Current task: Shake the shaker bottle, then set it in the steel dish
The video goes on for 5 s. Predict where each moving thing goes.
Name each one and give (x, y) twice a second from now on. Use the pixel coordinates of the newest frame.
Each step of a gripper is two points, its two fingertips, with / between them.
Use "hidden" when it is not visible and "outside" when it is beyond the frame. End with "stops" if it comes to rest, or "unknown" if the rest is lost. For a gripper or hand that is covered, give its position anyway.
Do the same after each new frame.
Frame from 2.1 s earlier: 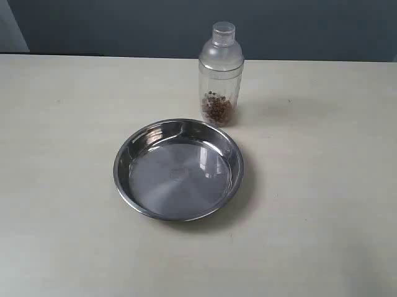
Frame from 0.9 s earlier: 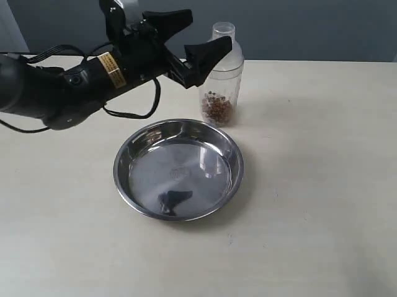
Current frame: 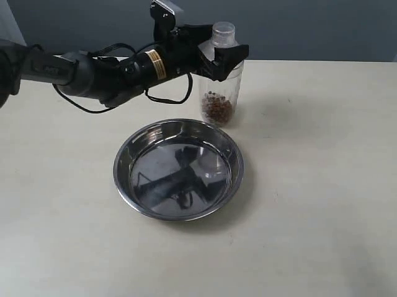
clear plastic shaker bottle: (221, 76) (221, 76) (221, 74) (221, 74) (225, 77) (222, 65) (206, 17) (155, 10) (106, 26) (112, 82) (150, 93)
robot's left gripper: (216, 31)/(247, 51) (217, 63)/(244, 80) (217, 70)/(244, 87) (220, 73)/(243, 89) (227, 76)/(247, 95) (219, 74)/(242, 90) (213, 8)/(240, 28) (186, 28)/(208, 53) (117, 15)/(165, 46) (156, 91)/(195, 114) (164, 110)/(205, 135)

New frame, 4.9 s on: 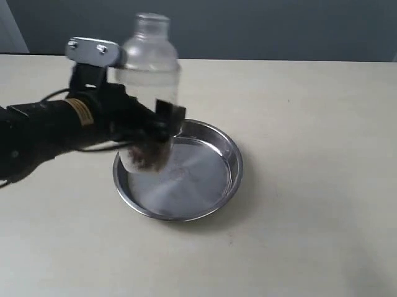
clear plastic shaker bottle: (148, 95) (156, 85) (180, 120) (196, 119) (198, 64) (199, 38) (196, 56) (194, 73) (191, 104) (176, 110) (175, 116)
robot's left gripper: (139, 102)/(184, 112) (154, 96)/(198, 109) (198, 35)/(248, 60) (202, 42)/(253, 64) (197, 79)/(244, 104) (185, 123)/(228, 148) (192, 102)/(237, 127) (196, 69)/(246, 95) (135, 65)/(185, 77) (149, 113)/(193, 122) (160, 117)/(203, 131)

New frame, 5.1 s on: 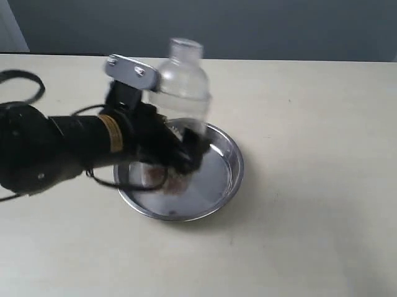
clear plastic shaker bottle: (176, 118) (190, 107) (199, 49) (206, 31) (208, 23) (206, 39) (206, 87) (197, 90) (202, 84) (192, 96) (182, 108)
robot's left gripper: (173, 125)/(212, 148) (172, 111)/(214, 126) (197, 9)/(249, 30) outside/(252, 16) (205, 27)/(255, 48) (203, 82)/(245, 105) (196, 104)/(236, 127) (189, 107)/(229, 127) (191, 102)/(232, 124) (195, 85)/(236, 113) (182, 105)/(219, 126)

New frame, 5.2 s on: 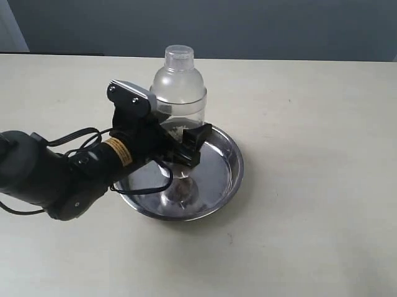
clear plastic shaker bottle: (178, 113) (182, 117) (188, 120) (189, 120) (191, 123) stops
robot's left gripper: (173, 110)/(209, 128) (177, 119)/(212, 135) (183, 117)/(217, 133) (183, 118)/(218, 134) (185, 125)/(220, 143) (184, 130)/(223, 154) (184, 91)/(227, 116) (158, 7)/(203, 35) (105, 33)/(105, 33) (51, 77)/(51, 77) outside

